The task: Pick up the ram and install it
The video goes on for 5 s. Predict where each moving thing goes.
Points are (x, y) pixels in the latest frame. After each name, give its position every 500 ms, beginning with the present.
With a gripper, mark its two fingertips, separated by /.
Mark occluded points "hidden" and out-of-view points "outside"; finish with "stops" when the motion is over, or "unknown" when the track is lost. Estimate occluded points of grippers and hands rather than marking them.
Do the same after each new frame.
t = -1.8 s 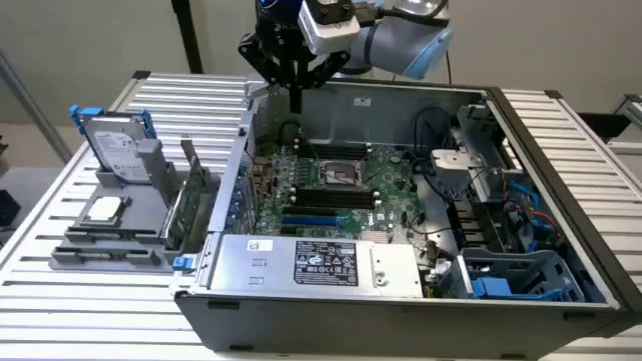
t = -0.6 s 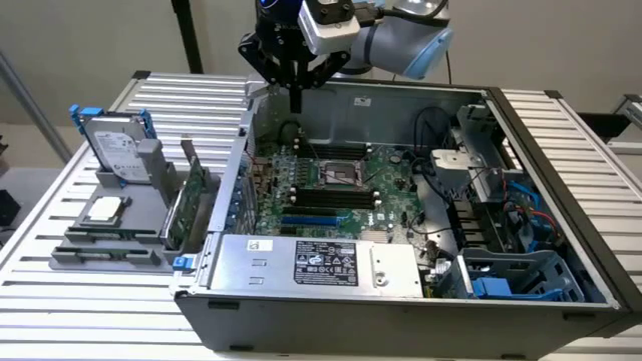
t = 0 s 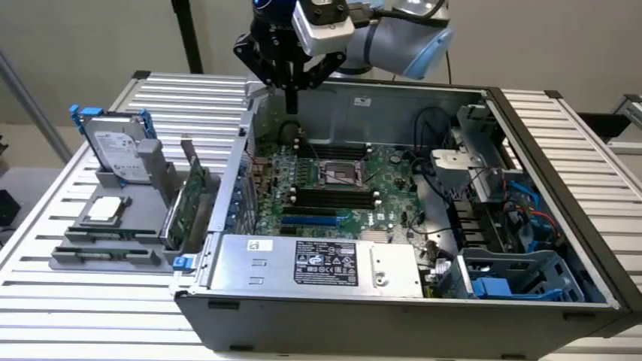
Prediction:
gripper: (293, 108)/(293, 108) (281, 112)/(281, 112) (268, 116)/(268, 116) (252, 120)/(252, 120) (236, 124)/(236, 124) (219, 128)/(219, 128) (201, 131)/(201, 131) (180, 134)/(180, 134) (160, 136)/(160, 136) (140, 138)/(140, 138) (120, 141)/(120, 141)

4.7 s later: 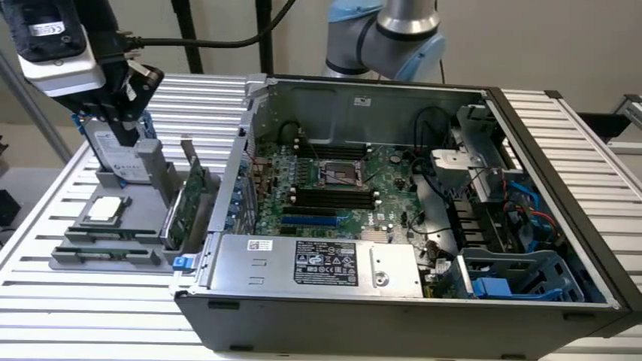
gripper: (132, 139)/(132, 139) (112, 142)/(112, 142) (92, 145)/(92, 145) (73, 148)/(73, 148) (58, 152)/(58, 152) stops

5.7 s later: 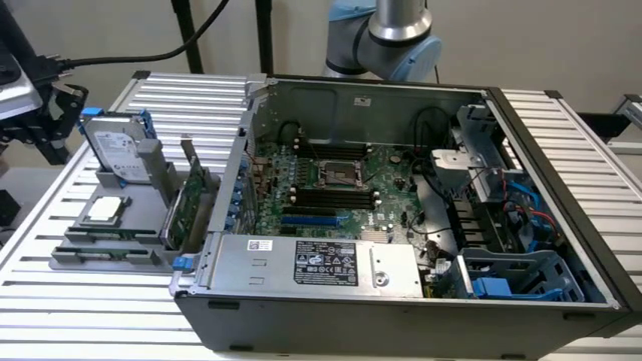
gripper: (60, 158)/(60, 158) (60, 159)/(60, 159) (61, 161)/(61, 161) (61, 163)/(61, 163) (62, 165)/(62, 165) (62, 167)/(62, 167) (63, 169)/(63, 169) (63, 171)/(63, 171) (64, 173)/(64, 173) stops

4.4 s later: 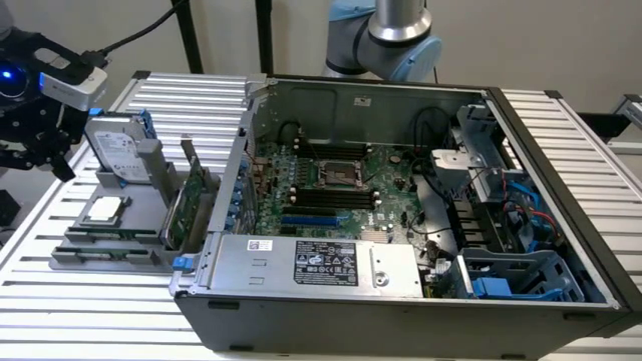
gripper: (65, 175)/(65, 175) (66, 177)/(66, 177) (67, 179)/(67, 179) (68, 182)/(68, 182) (69, 184)/(69, 184) (70, 186)/(70, 186) (71, 189)/(71, 189) (73, 192)/(73, 192) (72, 199)/(72, 199) (81, 178)/(52, 230) (86, 183)/(58, 236)

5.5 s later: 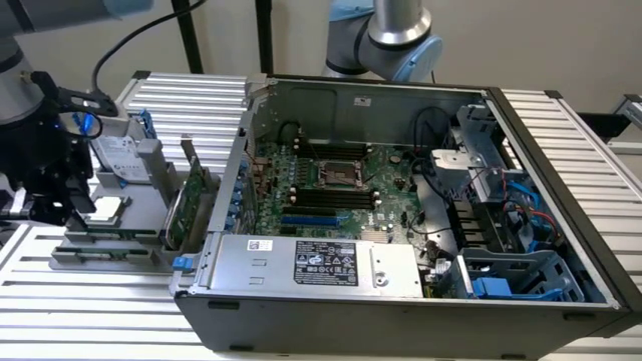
gripper: (90, 188)/(63, 240) (93, 192)/(67, 244) (96, 197)/(71, 248) (99, 201)/(74, 252) (102, 205)/(78, 256) (105, 209)/(81, 260) (107, 213)/(84, 263) (109, 216)/(87, 267) (112, 220)/(90, 270) (113, 224)/(92, 274) (114, 226)/(93, 276)

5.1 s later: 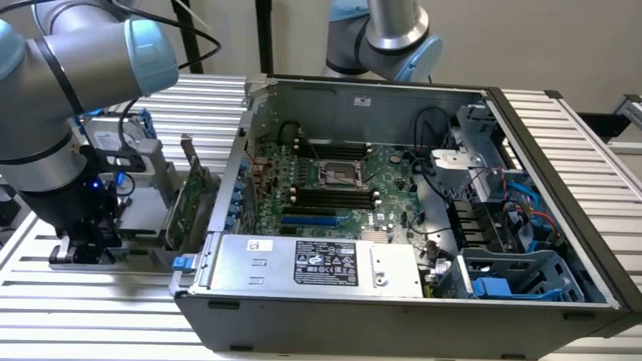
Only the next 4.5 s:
gripper: (114, 226)/(93, 276) (115, 226)/(94, 276) (115, 226)/(94, 277) (114, 226)/(93, 277) (107, 255)/(107, 255) (107, 255)/(107, 255) (107, 255)/(107, 255) (107, 255)/(107, 255) (107, 255)/(107, 255) (104, 251)/(104, 251)

